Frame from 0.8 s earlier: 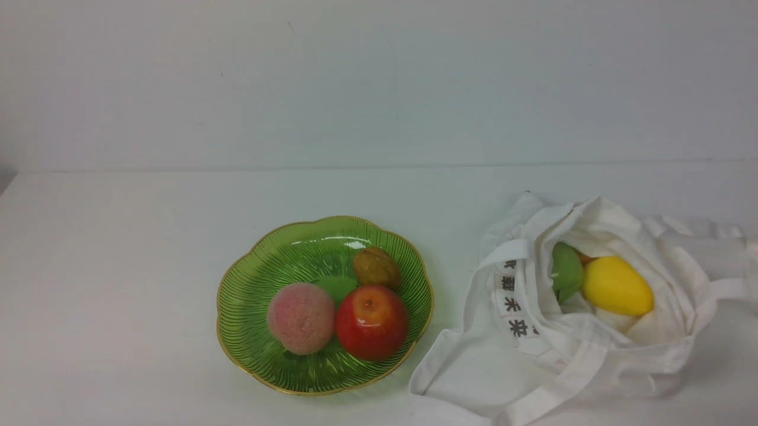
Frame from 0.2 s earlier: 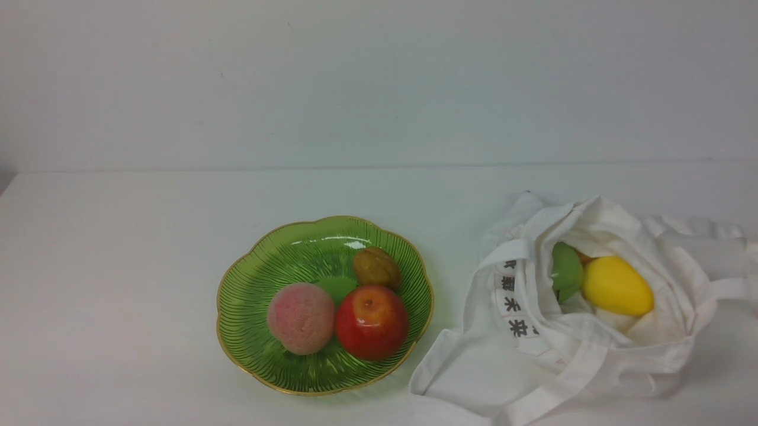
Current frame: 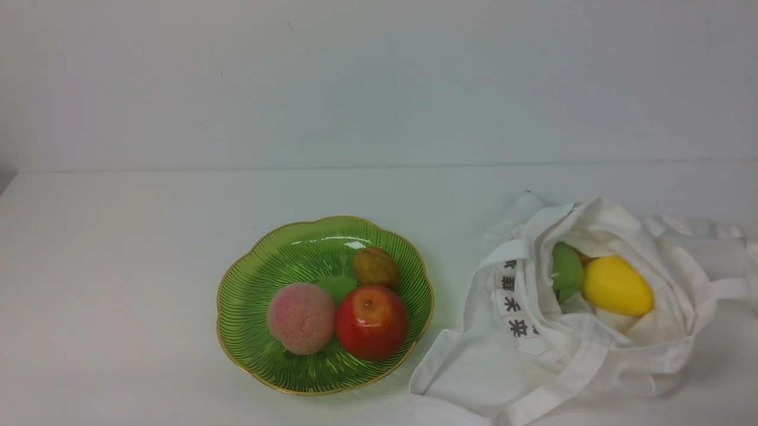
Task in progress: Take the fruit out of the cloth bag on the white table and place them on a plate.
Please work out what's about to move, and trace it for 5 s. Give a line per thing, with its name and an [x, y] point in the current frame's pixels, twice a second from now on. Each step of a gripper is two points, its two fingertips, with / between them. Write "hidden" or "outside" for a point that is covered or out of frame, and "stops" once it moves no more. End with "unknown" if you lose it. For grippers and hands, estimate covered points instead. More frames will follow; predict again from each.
yellow lemon: [617, 286] [617, 286] [617, 286] [617, 286] [617, 286] [628, 283] [635, 267] [635, 254] [640, 261] [637, 239] [494, 221]
white cloth bag: [596, 302] [596, 302] [596, 302] [596, 302] [596, 302] [605, 300] [617, 290] stops
robot's right gripper: outside outside outside [741, 276]/[741, 276] [602, 295]/[602, 295] [621, 281]/[638, 275] [608, 268]/[666, 246] [606, 274]/[658, 245] [611, 270]/[658, 246] [621, 250]/[680, 237] [466, 232]/[511, 215]

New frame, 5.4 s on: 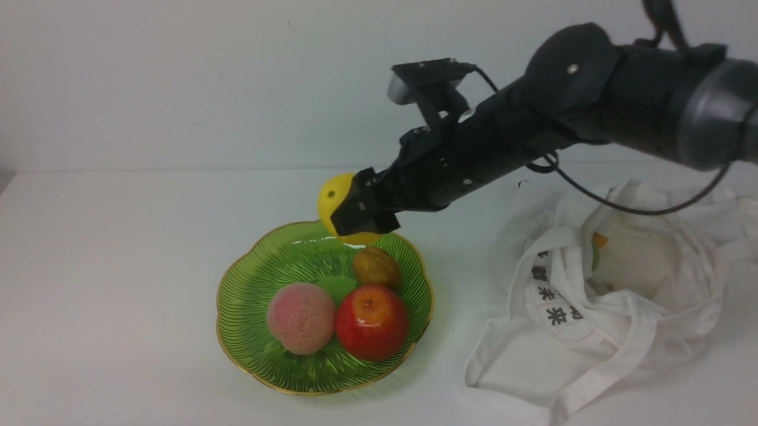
yellow lemon: [352, 209] [329, 246] [317, 268] [321, 271] [312, 273] stops
robot's right gripper: [341, 224]/[382, 204] [307, 259]/[346, 241] [319, 254]/[363, 231] [437, 62]/[440, 61] outside outside outside outside outside outside outside

